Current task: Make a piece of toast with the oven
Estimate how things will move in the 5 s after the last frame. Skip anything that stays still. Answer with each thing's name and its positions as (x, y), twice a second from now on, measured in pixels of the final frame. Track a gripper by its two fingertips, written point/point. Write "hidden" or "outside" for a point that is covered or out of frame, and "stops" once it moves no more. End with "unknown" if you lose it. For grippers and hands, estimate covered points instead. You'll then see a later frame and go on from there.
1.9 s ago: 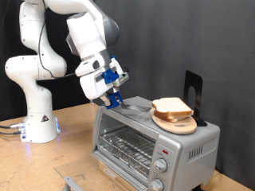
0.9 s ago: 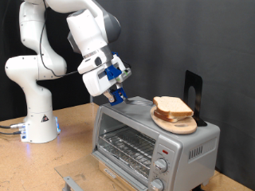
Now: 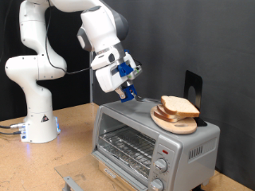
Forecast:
slice of white bread: (180, 106) (180, 107) (180, 107) (180, 107) (180, 107) (182, 107) (181, 102) (171, 96) (161, 93) (142, 94) (114, 99)
metal spatula with black handle and blue grip block: (135, 95) (136, 98) (139, 98) (142, 99) (148, 100) (155, 102) (156, 100) (147, 95) (139, 92) (120, 94) (92, 98)
gripper: (125, 96)/(131, 91) (127, 100)/(133, 95) (128, 99)/(135, 94) (131, 99)/(138, 94) (139, 100)/(146, 95) (144, 102)/(151, 97) (149, 102)/(155, 97) (137, 97)/(143, 91) (126, 93)/(133, 87) (108, 97)/(115, 90) (80, 101)/(89, 93)

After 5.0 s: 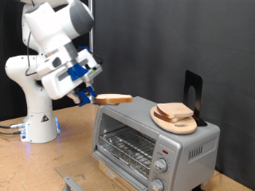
slice of white bread: (114, 99) (108, 146) (104, 174) stops
metal spatula with black handle and blue grip block: (92, 98) (76, 100) (55, 105) (38, 116) (22, 126) (13, 138) (12, 146) (17, 156) (26, 163) (36, 171) (46, 173)
gripper: (80, 101)/(89, 93) (69, 104)/(78, 96) (45, 109)/(48, 101) (37, 113)/(36, 106) (16, 129)/(16, 122) outside/(1, 137) outside/(1, 142) (1, 157)/(3, 148) (22, 167)/(23, 157) (32, 178)/(33, 168) (43, 180)/(42, 170)

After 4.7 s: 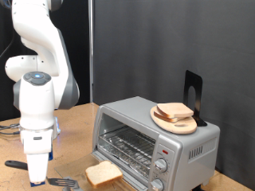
slice of white bread: (104, 174) (106, 174) (108, 173) (110, 173) (110, 174) (111, 175) (113, 174) (110, 170) (96, 160) (93, 152) (102, 146)
metal spatula with black handle and blue grip block: (40, 174) (49, 172) (58, 170) (66, 169) (69, 170) (73, 171) (84, 172) (82, 168) (67, 161) (65, 154) (75, 147)
gripper: (37, 180)/(37, 170) (46, 180)/(45, 170) (55, 177)/(54, 167) (62, 174)/(61, 164) (63, 175)/(63, 165) (70, 177)/(69, 167) (82, 178)/(81, 168) (80, 175)/(80, 166) (63, 167)/(64, 158) (60, 159)/(62, 150) (69, 152)/(69, 143)

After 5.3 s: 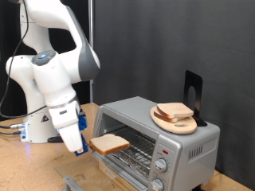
slice of white bread: (109, 144) (119, 145) (126, 144) (116, 143) (105, 142) (106, 145) (106, 149) (112, 143) (123, 139) (128, 139) (127, 140)
metal spatula with black handle and blue grip block: (84, 144) (96, 142) (103, 141) (92, 143) (80, 145) (81, 144) (76, 150) (79, 143) (87, 139) (91, 139) (76, 144)
gripper: (80, 149)/(79, 141) (92, 148)/(89, 140) (105, 144)/(102, 137) (88, 149)/(84, 141) (73, 150)/(70, 142) (78, 148)/(74, 142) (73, 154)/(68, 149) (74, 147)/(69, 141) (86, 142)/(83, 135) (91, 143)/(87, 136) (71, 149)/(67, 141)

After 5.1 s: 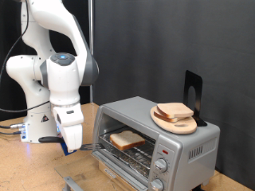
metal spatula with black handle and blue grip block: (73, 145) (70, 143) (67, 127) (67, 109) (89, 102) (111, 95) (133, 88) (140, 91) (139, 97) (139, 99) (139, 99)
gripper: (69, 149)/(65, 141) (68, 148)/(65, 140) (64, 132)/(61, 126) (63, 114)/(61, 109) (86, 106)/(83, 102) (112, 99)/(107, 95) (133, 90)/(126, 88) (142, 94)/(135, 90) (140, 100)/(133, 96) (142, 102)/(131, 97) (147, 96)/(135, 96)

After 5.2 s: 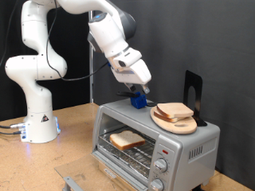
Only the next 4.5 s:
gripper: (145, 92)/(134, 90) (139, 88)/(128, 85) (117, 87)/(108, 84) (100, 89)/(91, 86) (89, 89)/(83, 85) (84, 89)/(78, 81) (68, 92)/(66, 75) (63, 85)/(61, 62) (41, 96)/(42, 70) (37, 102)/(38, 76)

